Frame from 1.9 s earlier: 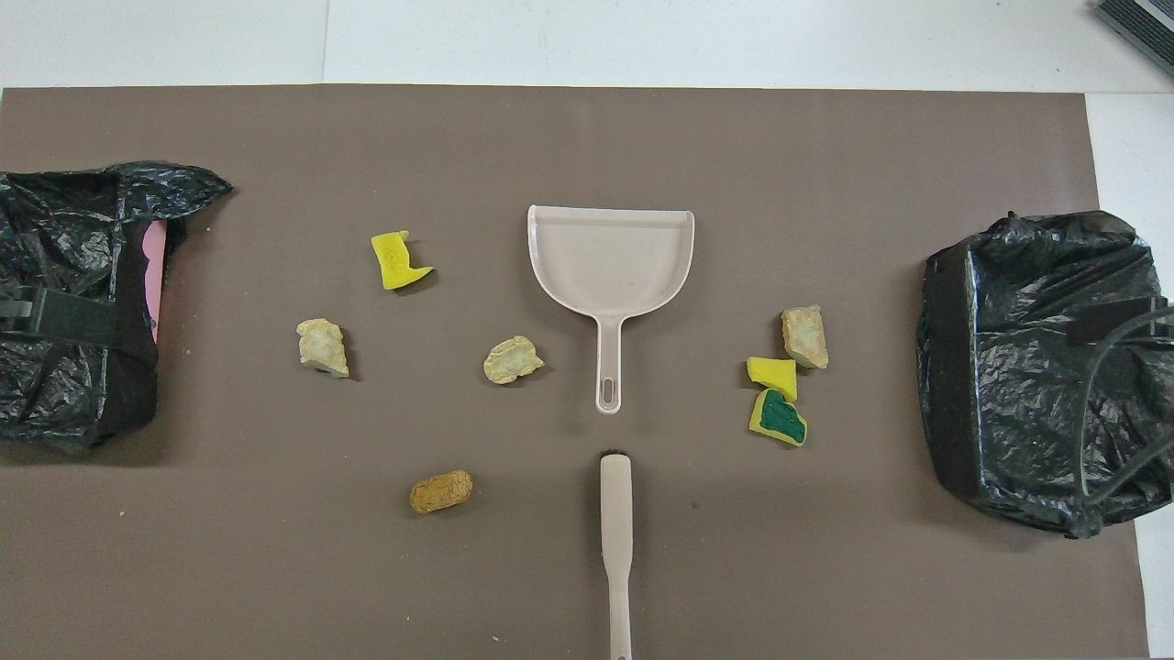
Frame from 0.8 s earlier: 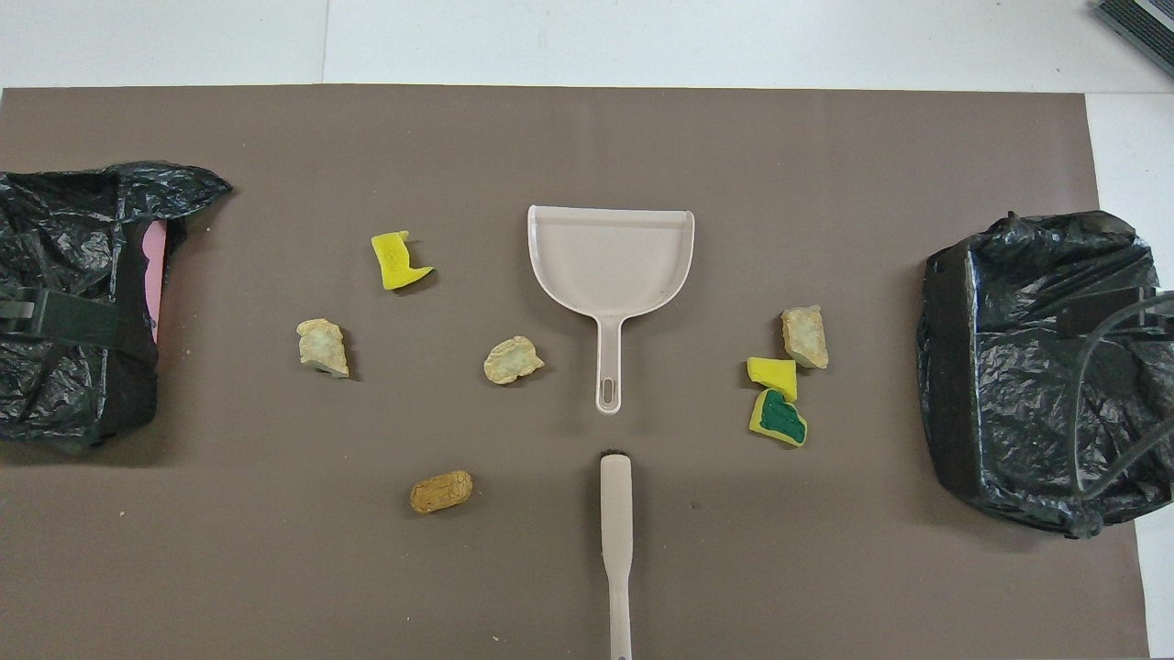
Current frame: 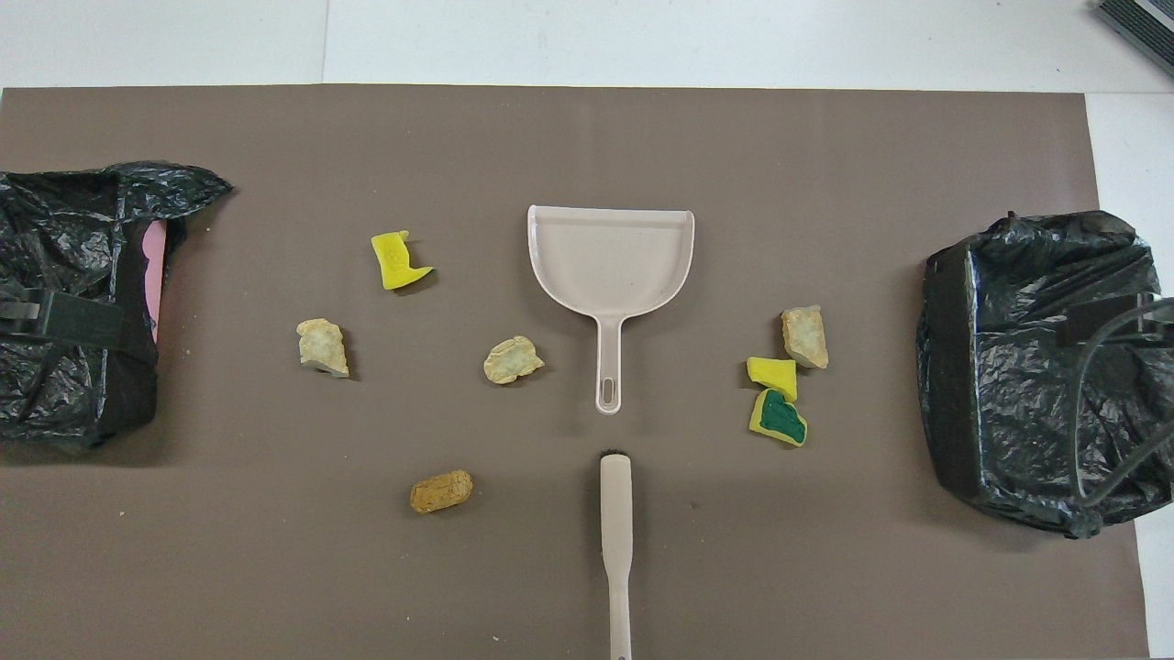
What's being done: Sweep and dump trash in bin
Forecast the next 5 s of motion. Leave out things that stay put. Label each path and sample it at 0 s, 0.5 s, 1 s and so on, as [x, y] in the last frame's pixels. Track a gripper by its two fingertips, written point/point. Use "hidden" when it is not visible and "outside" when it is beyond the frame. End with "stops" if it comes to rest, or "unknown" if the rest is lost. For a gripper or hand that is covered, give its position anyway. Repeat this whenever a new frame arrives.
robot's left gripper: [116, 333]/outside [129, 336]/[10, 326] [188, 367]/[71, 348] [245, 418]/[135, 393] [395, 444]/[294, 424] [526, 503]/[437, 486] [598, 583]/[517, 568] [638, 610]/[563, 598] [655, 629]/[582, 619] [653, 635]/[590, 629] [634, 631]/[593, 628]
robot's right gripper: outside/[1065, 331] outside/[1067, 346] outside/[1067, 344] [1172, 349]/[1064, 345] outside/[1065, 345] [1172, 349]/[1064, 345] [1172, 360]/[1064, 357] outside/[1065, 361] [1172, 365]/[1064, 363] [1170, 370]/[1061, 369] [1170, 375]/[1061, 373]

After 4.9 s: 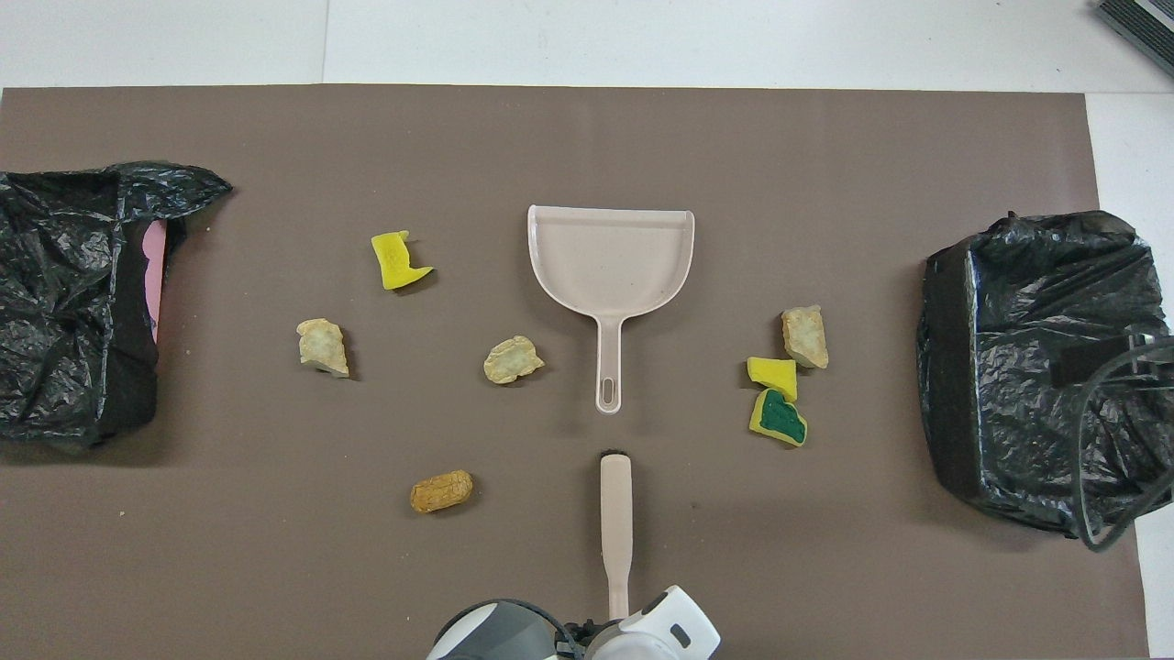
beige dustpan: [611, 279] [611, 279] [611, 279] [611, 279] [611, 279] [611, 279] [611, 279] [611, 279] [614, 279] [614, 249] [649, 289]
beige hand brush: [616, 550] [612, 550] [588, 534] [541, 473] [490, 423] [427, 397] [350, 362] [269, 371] [279, 411] [358, 413] [381, 418]
small croissant piece: [512, 359] [512, 359] [511, 359] [491, 357] [463, 350] [416, 333] [401, 330] [397, 329] [400, 326] [437, 323] [453, 319]
small croissant piece: [323, 346] [323, 346] [323, 346] [323, 346] [323, 346] [323, 346] hidden [323, 346] [323, 346] [397, 352] [423, 357]
robot's left gripper: [636, 632]/[591, 628] [621, 628]/[602, 627] [599, 613]/[579, 613] [562, 533]/[542, 534] [503, 473]/[484, 474] [441, 454]/[421, 455] [356, 420]/[334, 422] [264, 431]/[241, 434] [289, 467]/[268, 470] [368, 470]/[348, 470] [390, 474]/[370, 475]
robot's right gripper: [1170, 374]/[1061, 373] [1169, 376]/[1060, 374] [1148, 373]/[1040, 373] [918, 319]/[826, 316] [795, 321]/[716, 313] [715, 347]/[641, 334] [652, 374]/[583, 366] [644, 375]/[578, 367] [627, 372]/[598, 369] [665, 334]/[643, 342] [748, 359]/[731, 378]

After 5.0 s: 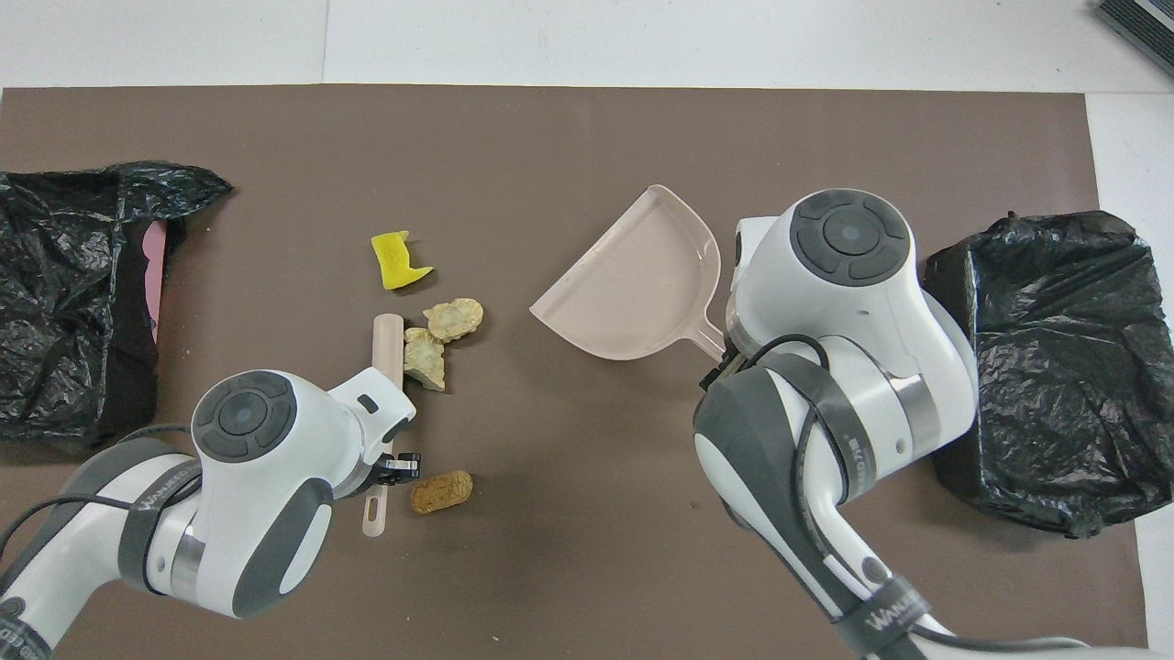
beige dustpan: [649, 290] [626, 368] [613, 417] [616, 414] [613, 416] stops
beige hand brush: [382, 418] [369, 408] [363, 395] [372, 379] [418, 390] [515, 437] [525, 426] [430, 348] [343, 251] [336, 257] [425, 341]
curved yellow sponge scrap: [398, 262] [398, 262] [398, 262] [401, 257] [408, 253] [409, 253] [409, 253] [409, 253] [409, 253] [411, 255] [492, 332]
small croissant piece: [453, 319] [453, 319] [453, 319] [453, 319] [481, 322] [585, 350] [617, 359] stops
small croissant piece: [424, 358] [418, 358] [415, 358] [416, 358] [460, 375] [567, 409] [600, 419] stops
robot's left gripper: [390, 474]/[370, 474] [379, 469]/[360, 470] [367, 451]/[348, 452] [377, 434]/[358, 433] [413, 444]/[395, 440] [512, 503]/[495, 496] [533, 500]/[514, 493] [411, 410]/[392, 404] [301, 295]/[284, 286] [305, 313]/[291, 301] [396, 394]/[381, 384]
robot's right gripper: [749, 360]/[733, 379] [755, 398]/[747, 422] [723, 441]/[716, 466] [726, 434]/[719, 458] [723, 437]/[716, 461] [722, 438]/[714, 462] [722, 438]/[714, 462] [720, 439]/[713, 462] stops

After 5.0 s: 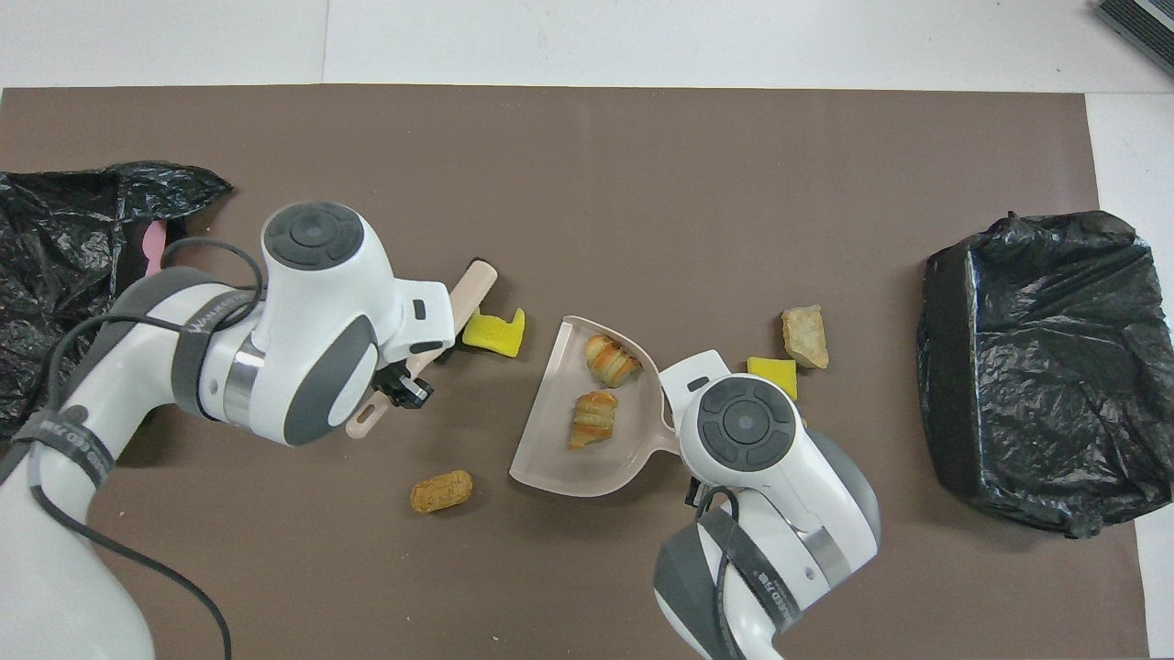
beige dustpan: [605, 414] [605, 414] [605, 414] [605, 414] [605, 414] [605, 414] [605, 414] [605, 414] [607, 414] [636, 409] [691, 396]
beige hand brush: [427, 343] [507, 439] [459, 502] [443, 540] [424, 562] [455, 567] [487, 519] [523, 517] [551, 517] [529, 524] [521, 540]
curved yellow sponge scrap: [493, 334] [574, 398] [533, 416] [515, 437] [511, 440] [511, 439] [532, 427] [563, 415] [591, 405] [618, 401] [670, 388]
small croissant piece: [613, 359] [613, 359] [613, 359] [613, 359] [613, 359] [613, 359] [613, 359] [613, 359] [615, 359] [644, 353] [699, 337]
small croissant piece: [593, 420] [603, 428] [612, 439] [614, 442] [614, 442] [614, 442] [615, 442] [619, 436] [624, 431] [652, 426] [706, 415]
brown nugget: [440, 491] hidden hidden hidden hidden [450, 486] [493, 453] [547, 455] [591, 456] [617, 453] [668, 443]
robot's left gripper: [399, 397]/[383, 386] [497, 497]/[479, 488] [462, 553]/[440, 548] [452, 613]/[429, 616] [443, 632]/[422, 643] [496, 606]/[480, 621] [529, 565]/[512, 575] [549, 576]/[529, 579] [568, 579]/[548, 580] [536, 579]/[516, 581] [530, 620]/[509, 622]
robot's right gripper: [713, 442]/[705, 465] [712, 442]/[705, 465] [713, 442]/[705, 465] [714, 438]/[707, 462] [714, 438]/[707, 462] [714, 438]/[707, 462] [714, 438]/[707, 462] [716, 437]/[709, 461] [716, 437]/[709, 461] [723, 440]/[715, 463] [799, 428]/[790, 453]

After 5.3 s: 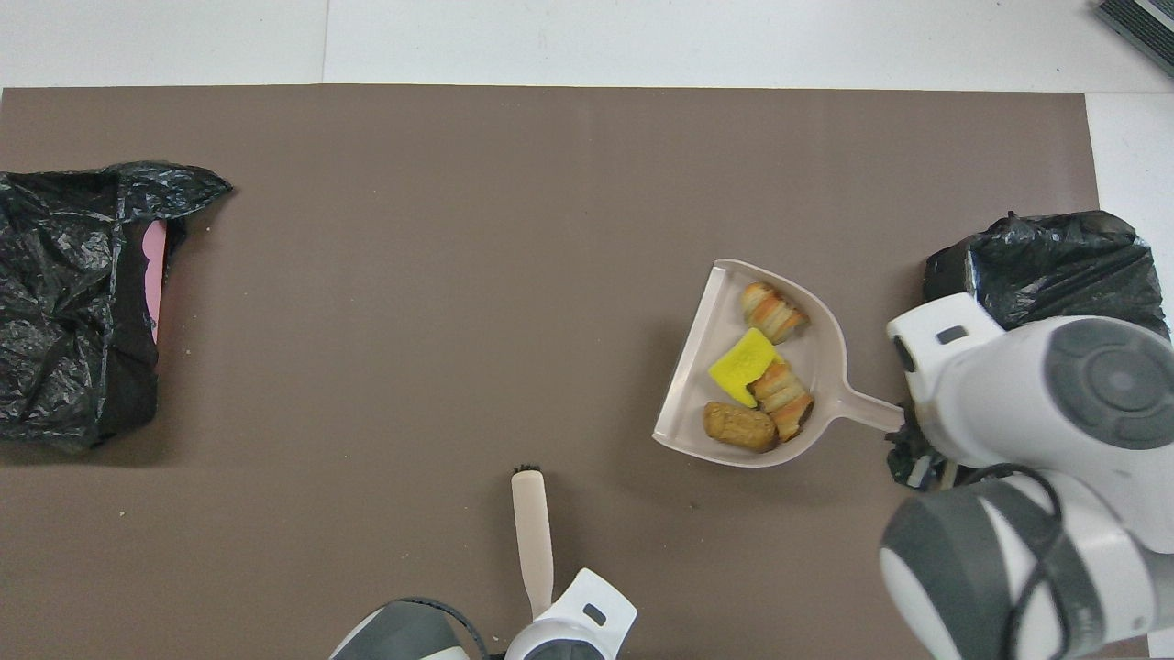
beige dustpan: [767, 374] [1060, 377] [1160, 393] [1163, 403] [1162, 400] [1076, 358] [849, 288] [670, 253] [564, 252] [552, 266] [552, 266]
curved yellow sponge scrap: [743, 367] [1029, 367] [1120, 381] [1036, 403] [1035, 392] hidden [1035, 391] stops
small croissant piece: [772, 312] [1060, 308] [1146, 326] [1068, 350] [1066, 334] hidden [1073, 337] stops
small croissant piece: [781, 396] [1069, 408] [1157, 414] [1075, 436] [1064, 440] hidden [1064, 440] stops
brown nugget: [739, 425] [1022, 436] [1097, 443] [1040, 469] stops
robot's left gripper: [557, 650]/[536, 653] outside outside [588, 647]/[536, 653] [570, 517]/[488, 519] [425, 394]/[327, 388] [264, 369]/[146, 364] [206, 360]/[84, 357] [152, 354]/[35, 332] [121, 378]/[4, 353] [107, 376]/outside
robot's right gripper: [904, 409]/[894, 436] outside outside outside outside outside [936, 395]/[905, 410] [675, 353]/[648, 354] [568, 351]/[543, 351] [563, 359]/[539, 358] [594, 394]/[519, 397]

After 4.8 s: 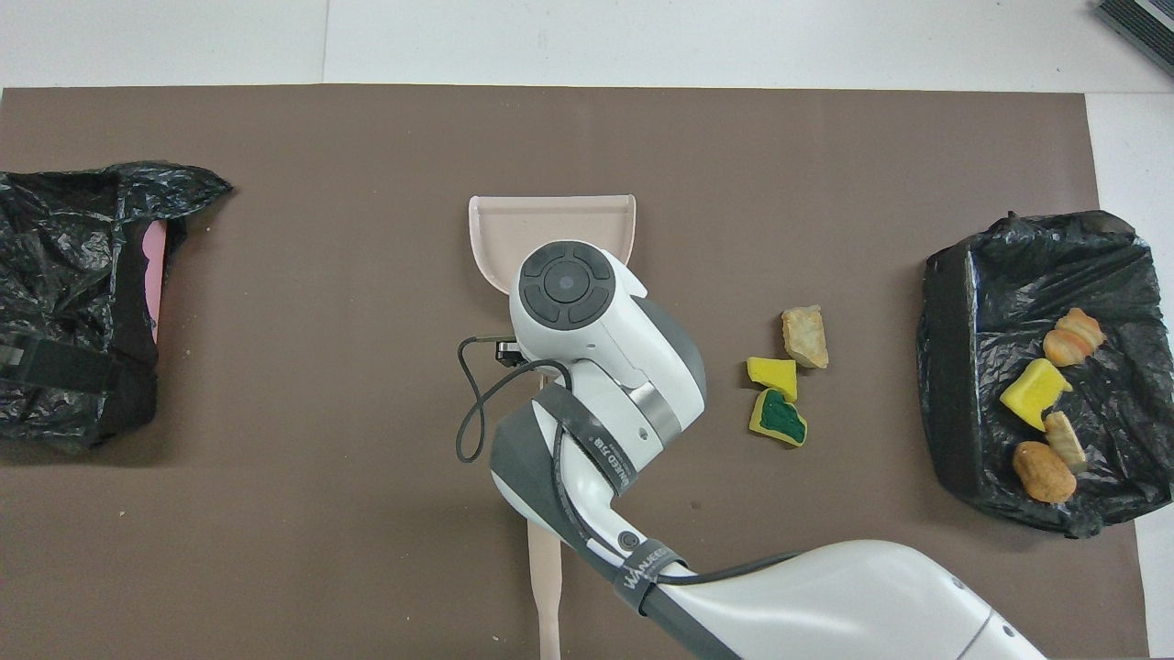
beige dustpan: [552, 266] [552, 266] [552, 266] [552, 266] [552, 266] [552, 266] [552, 266] [554, 266] [559, 273] [566, 304] [556, 342]
beige hand brush: [545, 576] [545, 576] [545, 576] [546, 576] [551, 577] [569, 583] [640, 564] [771, 493] [878, 407] [825, 409] [825, 398]
tan bread chunk: [805, 335] [805, 335] [805, 335] [805, 335] [805, 335] [805, 335] [805, 335] [805, 335] [797, 338] [760, 349] [740, 354]
small yellow sponge wedge: [774, 376] [774, 376] [774, 376] [774, 376] [774, 376] [774, 376] [774, 376] [774, 376] [770, 379] [749, 396] [732, 403]
green and yellow sponge piece: [778, 418] [778, 418] [778, 418] [778, 418] [778, 418] [778, 418] [778, 418] [778, 418] [777, 420] [774, 430] [762, 436]
robot's left gripper: [105, 375]/outside [112, 376]/outside [176, 317]/[61, 294] [424, 297]/[332, 281] [537, 326]/[461, 313] [568, 335]/[499, 326] [585, 340]/[517, 334] [577, 342]/[521, 337] [558, 339]/[535, 337] [521, 376]/[500, 364] [479, 392]/[468, 370]
robot's right gripper: [583, 365]/[534, 364] [582, 473]/[504, 481] [590, 610]/[514, 620] [605, 645]/[533, 657] [591, 641]/[538, 649] [581, 649]/[561, 652] [656, 640]/[635, 643] [791, 546]/[769, 547] [926, 440]/[905, 445] [860, 442]/[842, 449] [854, 446]/[834, 449]

